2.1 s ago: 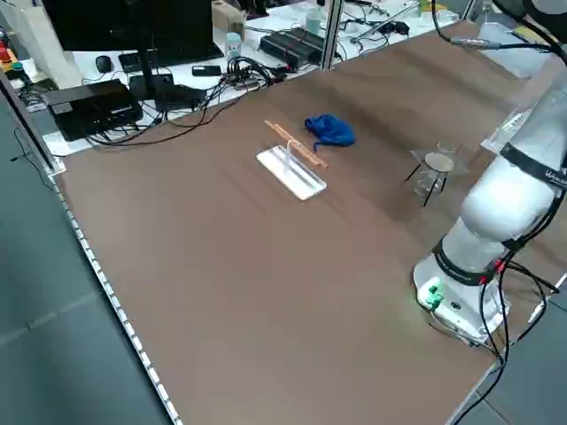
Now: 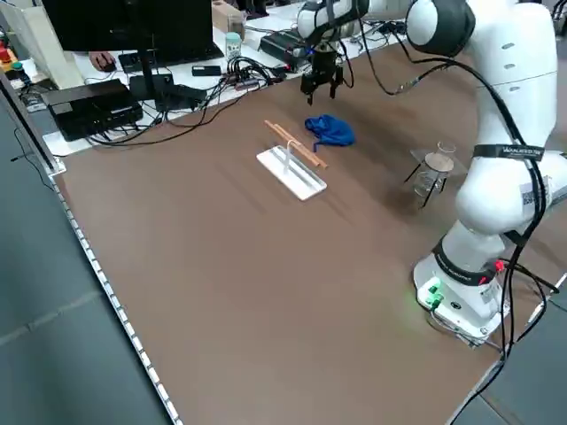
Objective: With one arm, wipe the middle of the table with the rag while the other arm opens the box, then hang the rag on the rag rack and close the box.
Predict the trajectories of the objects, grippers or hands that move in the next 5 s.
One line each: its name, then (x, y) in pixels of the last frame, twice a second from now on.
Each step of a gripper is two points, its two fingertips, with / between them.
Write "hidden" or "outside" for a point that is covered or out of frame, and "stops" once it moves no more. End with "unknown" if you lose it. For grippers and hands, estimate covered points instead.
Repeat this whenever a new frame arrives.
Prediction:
blue rag: (330, 130) (331, 131) (332, 131) (341, 128) (363, 122) (384, 115) (407, 108) (423, 103) (419, 106) (414, 109) (397, 112)
black robot gripper: (310, 104)/(333, 97) (314, 111)/(330, 106) (318, 117)/(327, 114) (332, 117)/(337, 116) (361, 109)/(366, 109) (387, 100)/(391, 100) (406, 89)/(411, 90) (420, 85)/(424, 87) (411, 92)/(415, 94) (401, 98)/(406, 100) (383, 101)/(387, 102)

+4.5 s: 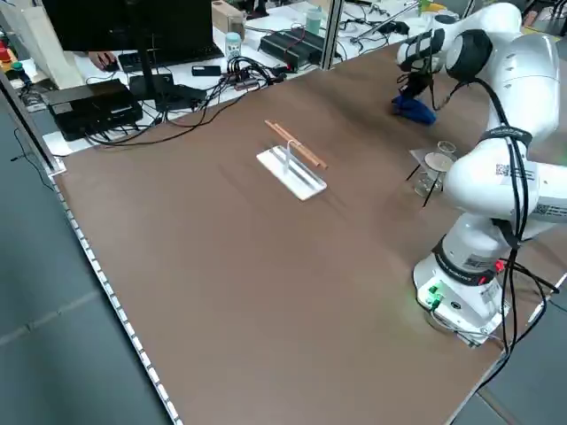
blue rag: (414, 109) (397, 112) (380, 116) (372, 117) (379, 115) (387, 113) (398, 112) (374, 114) (344, 115) (330, 109) (316, 103)
black robot gripper: (401, 98)/(406, 100) (383, 101)/(387, 102) (365, 104)/(369, 104) (358, 104)/(363, 104) (370, 100)/(375, 100) (382, 98)/(386, 99) (394, 98)/(398, 99) (365, 103)/(369, 103) (331, 104)/(335, 104) (318, 91)/(323, 91) (305, 78)/(310, 77)

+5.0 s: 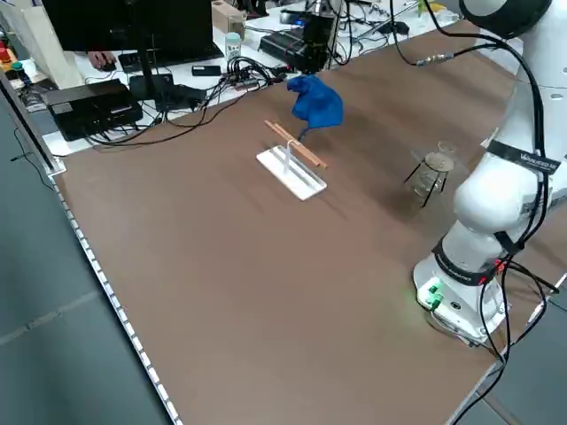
blue rag: (316, 103) (306, 113) (295, 124) (287, 133) stops
black robot gripper: (305, 78)/(310, 77) (293, 90)/(299, 89) (282, 102)/(287, 101) (272, 108)/(280, 107) (270, 91)/(286, 90) (271, 74)/(294, 72) (285, 54)/(309, 51) (298, 34)/(323, 29) (309, 19)/(335, 13) stops

